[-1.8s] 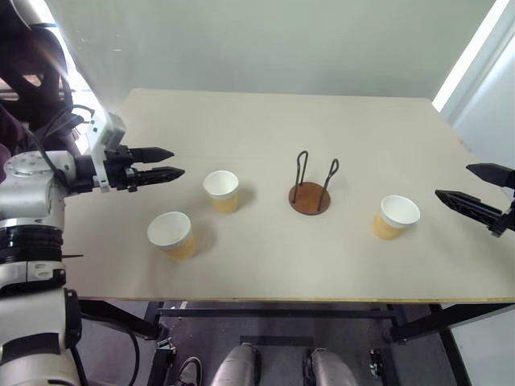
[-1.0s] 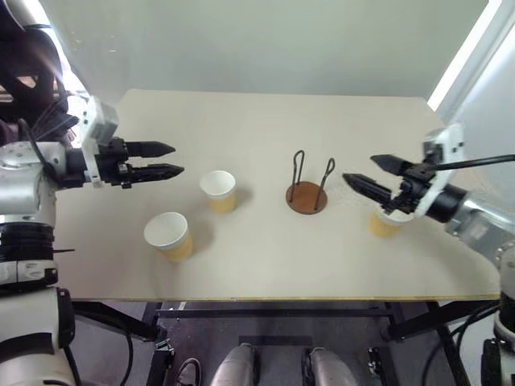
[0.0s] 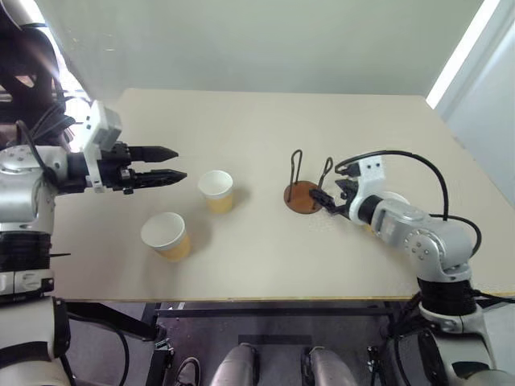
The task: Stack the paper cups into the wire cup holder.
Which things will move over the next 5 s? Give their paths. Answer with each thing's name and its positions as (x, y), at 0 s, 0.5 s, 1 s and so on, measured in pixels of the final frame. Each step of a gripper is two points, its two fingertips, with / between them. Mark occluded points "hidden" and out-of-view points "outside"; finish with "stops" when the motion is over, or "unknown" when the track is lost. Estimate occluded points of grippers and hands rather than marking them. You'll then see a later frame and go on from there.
wire cup holder with wooden base: (306, 187) (306, 187) (303, 190) (287, 229) (284, 236) (287, 237) (287, 239) (285, 239) (285, 239) (281, 238) (280, 239)
yellow and white paper cup: (387, 214) (389, 214) (389, 214) (387, 213) (386, 213) (390, 213) (392, 214) (390, 215) (389, 215) (351, 176) (304, 175)
left gripper: (179, 154)/(188, 175) (179, 161)/(188, 180) (179, 160)/(188, 180) (181, 157)/(190, 177) (183, 157)/(191, 177) (183, 154)/(191, 174) (188, 147)/(194, 169) (193, 153)/(200, 175) (193, 158)/(200, 179) (183, 158)/(190, 181) (182, 167)/(186, 190)
right gripper: (335, 181)/(309, 191) (319, 181)/(294, 192) (311, 188)/(304, 191) (296, 226)/(291, 230) (293, 234)/(288, 239) (317, 232)/(309, 262) (386, 207)/(378, 247) (394, 209)/(389, 247) (387, 218)/(381, 241) (357, 181)/(343, 200) (313, 179)/(297, 199)

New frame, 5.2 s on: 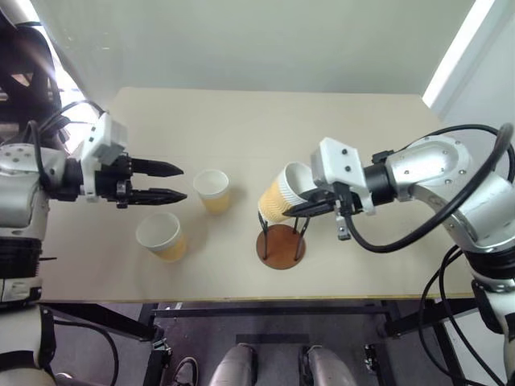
yellow and white paper cup: (288, 192) (291, 198) (288, 206) (283, 231) (285, 230) (284, 231) (285, 231) (285, 231) (285, 231) (291, 231) (290, 231)
yellow and white paper cup: (161, 236) (161, 236) (161, 236) (161, 236) (159, 237) (158, 238) (160, 237) (161, 237) (171, 233) (201, 180) (270, 166)
left gripper: (184, 172)/(188, 196) (188, 173)/(192, 198) (190, 175)/(194, 198) (181, 170)/(183, 195) (151, 191)/(147, 221) (136, 239)/(127, 269) (156, 242)/(147, 273) (170, 237)/(164, 267) (177, 236)/(178, 251) (196, 182)/(207, 202) (261, 165)/(271, 190)
right gripper: (296, 195)/(282, 214) (297, 201)/(284, 219) (292, 206)/(283, 225) (301, 193)/(303, 216) (346, 167)/(345, 193) (371, 167)/(368, 193) (380, 164)/(377, 190) (387, 167)/(383, 194) (396, 171)/(390, 197) (406, 179)/(403, 211) (414, 188)/(410, 228)

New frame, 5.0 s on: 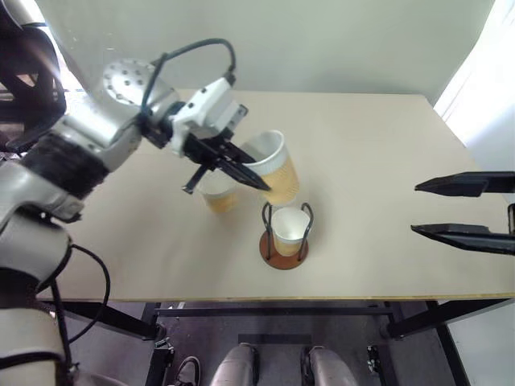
wire cup holder with wooden base: (285, 240) (293, 244) (298, 247) (299, 244) stops
yellow and white paper cup: (290, 231) (298, 236) (303, 239) (304, 236) stops
yellow and white paper cup: (270, 166) (290, 184) (296, 203) (300, 211) (303, 209) (307, 201) (307, 208) (306, 228) stops
yellow and white paper cup: (218, 191) (222, 193) (227, 194) stops
left gripper: (261, 165)/(271, 190) (282, 183)/(289, 206) (289, 200)/(294, 224) (293, 210)/(296, 232) (295, 207)/(298, 229) (300, 200)/(304, 222) (300, 208)/(302, 228) (319, 213)/(289, 240) (257, 167)/(244, 196) (240, 179)/(230, 206) (238, 194)/(236, 212)
right gripper: (414, 188)/(410, 228) (411, 199)/(402, 238) (412, 201)/(400, 240) (413, 202)/(399, 240) (414, 204)/(400, 241) (413, 207)/(398, 245) (413, 206)/(399, 242) (413, 207)/(399, 242) (414, 203)/(401, 239) (408, 201)/(397, 237) (406, 203)/(396, 240)

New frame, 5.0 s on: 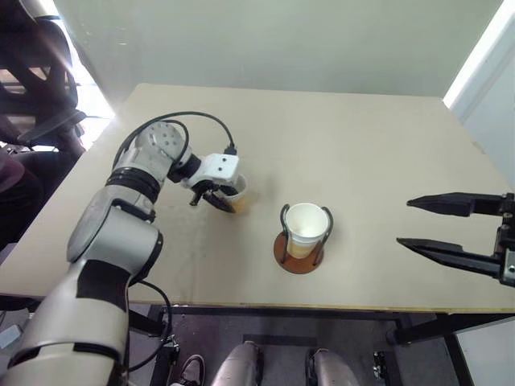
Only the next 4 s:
yellow and white paper cup: (230, 193) (284, 115) (339, 157) (324, 181) (309, 205) (308, 209) (308, 218) (303, 220) (301, 220)
left gripper: (238, 194)/(236, 212) (282, 123)/(286, 134) (331, 161)/(333, 177) (316, 187)/(316, 199) (302, 212)/(299, 221) (301, 215)/(297, 225) (326, 198)/(307, 218) (280, 134)/(269, 161) (225, 117)/(224, 143)
right gripper: (406, 203)/(396, 240) (454, 184)/(432, 235) (476, 183)/(438, 257) (490, 189)/(445, 263) (505, 196)/(453, 269) (501, 198)/(449, 271) (495, 195)/(446, 269) (457, 177)/(424, 248) (426, 166)/(406, 234)

